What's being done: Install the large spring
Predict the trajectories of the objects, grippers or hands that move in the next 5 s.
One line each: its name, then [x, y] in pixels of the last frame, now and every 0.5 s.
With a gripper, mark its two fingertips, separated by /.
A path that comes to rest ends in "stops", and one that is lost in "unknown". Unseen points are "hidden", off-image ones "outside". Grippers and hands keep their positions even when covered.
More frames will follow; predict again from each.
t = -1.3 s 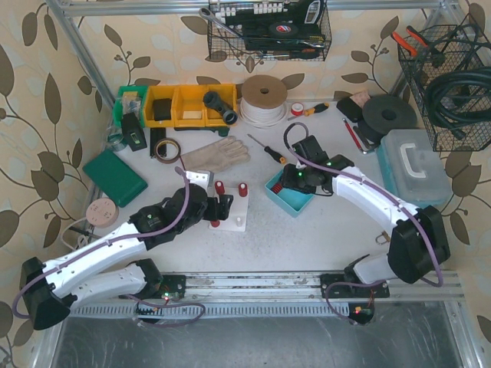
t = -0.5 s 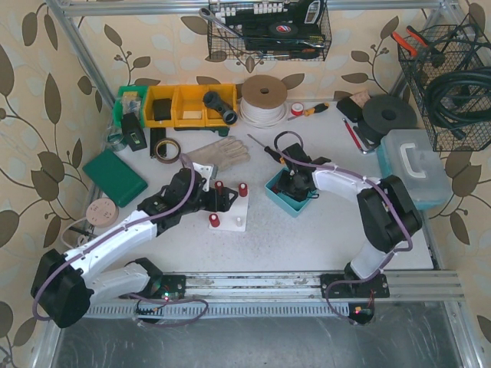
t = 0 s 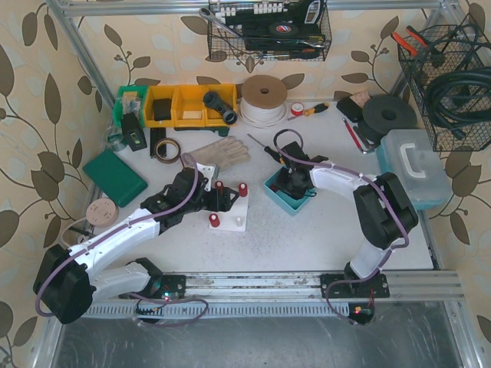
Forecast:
large red spring: [276, 187] [277, 187] [278, 188] [279, 188] [281, 190] [282, 190] [282, 184] [281, 174] [280, 165] [277, 159] [277, 159]
robot's left gripper: [217, 192]/[238, 194] [217, 192]/[238, 194] [217, 192]/[238, 195] [217, 192]/[237, 195] [217, 192]/[237, 195] [218, 193]/[237, 195] [230, 194]/[247, 196] [247, 185]/[264, 187] [258, 174]/[274, 171] [273, 159]/[285, 155] [274, 161]/[285, 158]
robot's right gripper: [276, 186]/[288, 193] [277, 180]/[289, 188] [275, 182]/[287, 190] [279, 181]/[291, 189] [276, 188]/[287, 194] [280, 189]/[287, 192] [281, 169]/[288, 171] [279, 161]/[285, 164] [282, 156]/[284, 162] [282, 149]/[283, 156] [282, 148]/[282, 155]

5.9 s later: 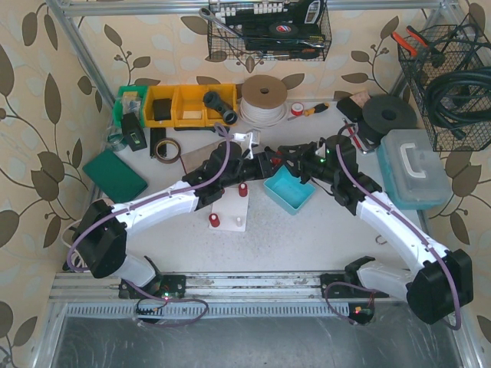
large red spring: [275, 160] [278, 159] [247, 180] [238, 198] [234, 213] [236, 217] [237, 221] [241, 219] [245, 216] stops
robot's left gripper: [277, 161]/[285, 159] [274, 164]/[280, 163] [238, 182]/[246, 184] [232, 209]/[239, 211] [231, 216]/[238, 218] [232, 220]/[240, 223] [233, 222]/[241, 225] [238, 220]/[245, 223] [239, 210]/[259, 217] [226, 180]/[251, 187] [131, 164]/[160, 160]
robot's right gripper: [280, 149]/[281, 157] [281, 148]/[287, 167] [293, 169]/[315, 183] [294, 176]/[321, 185] [293, 176]/[321, 184] [294, 176]/[322, 183] [294, 174]/[322, 181] [295, 174]/[323, 180] [299, 175]/[328, 181] [316, 159]/[348, 163] [332, 166]/[365, 168]

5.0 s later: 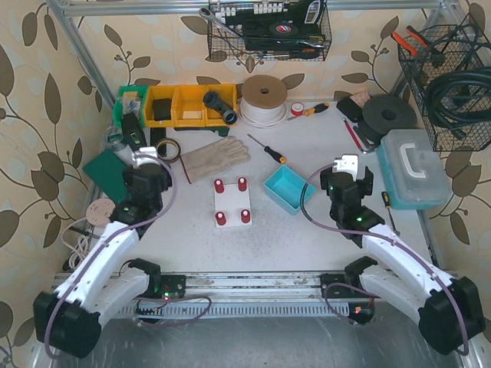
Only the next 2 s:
robot's left gripper: [132, 167]/[161, 164] [128, 182]/[153, 178] [139, 178]/[163, 176] stops
robot's right gripper: [332, 167]/[365, 169] [336, 177]/[367, 177] [329, 164]/[358, 163] stops

